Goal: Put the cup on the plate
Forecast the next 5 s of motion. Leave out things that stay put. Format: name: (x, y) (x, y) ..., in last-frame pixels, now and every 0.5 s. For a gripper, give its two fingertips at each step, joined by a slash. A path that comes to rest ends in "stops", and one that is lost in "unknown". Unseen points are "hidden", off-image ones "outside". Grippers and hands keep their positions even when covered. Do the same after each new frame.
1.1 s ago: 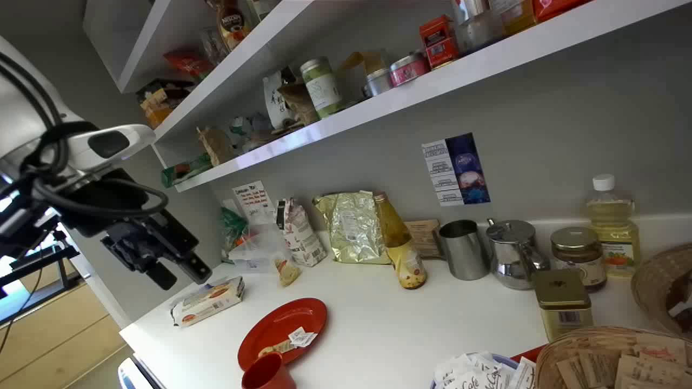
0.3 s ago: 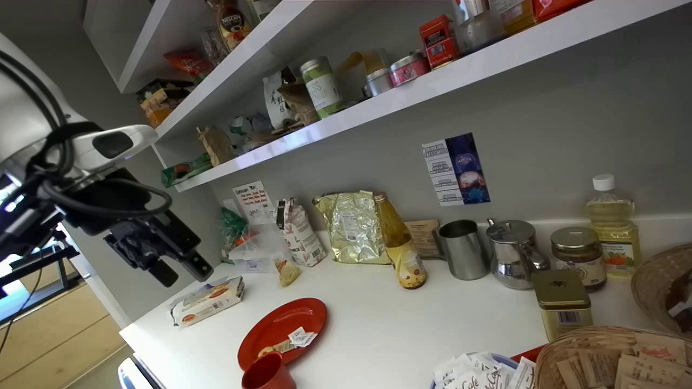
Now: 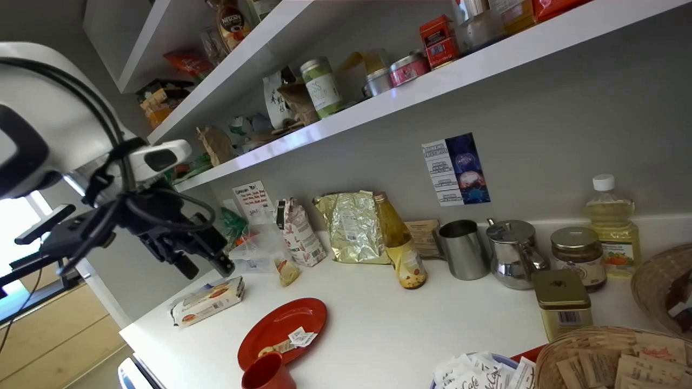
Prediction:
red cup: (269, 378) (269, 378) (269, 378) (269, 378) (269, 378) (269, 378) (269, 378) (273, 381) (280, 380) (278, 352) (267, 310)
gripper: (232, 275)/(199, 278) (270, 332)/(236, 328) (269, 372)/(236, 364) (260, 388)/(230, 378) (268, 382)/(240, 371) (280, 370)/(252, 359) outside/(264, 386) outside outside (301, 366)/(299, 365) (279, 309)/(276, 309)

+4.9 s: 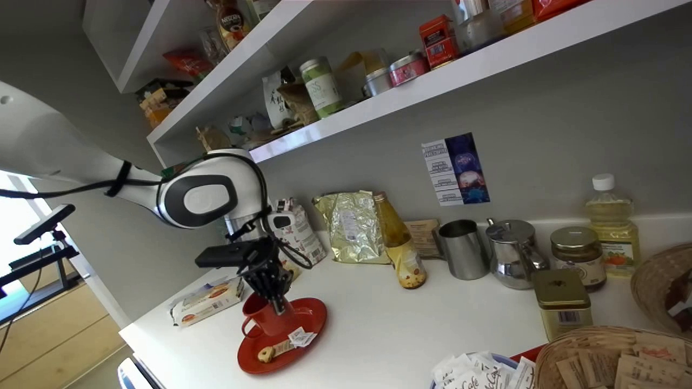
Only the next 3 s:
red cup: (269, 313) (255, 291) (277, 291) (276, 304) (275, 318) stops
gripper: (283, 315)/(281, 315) (266, 287)/(264, 288) (290, 287)/(288, 288) (296, 305)/(294, 305) (288, 312)/(286, 313) (283, 321)/(281, 321) (287, 321)/(277, 322)

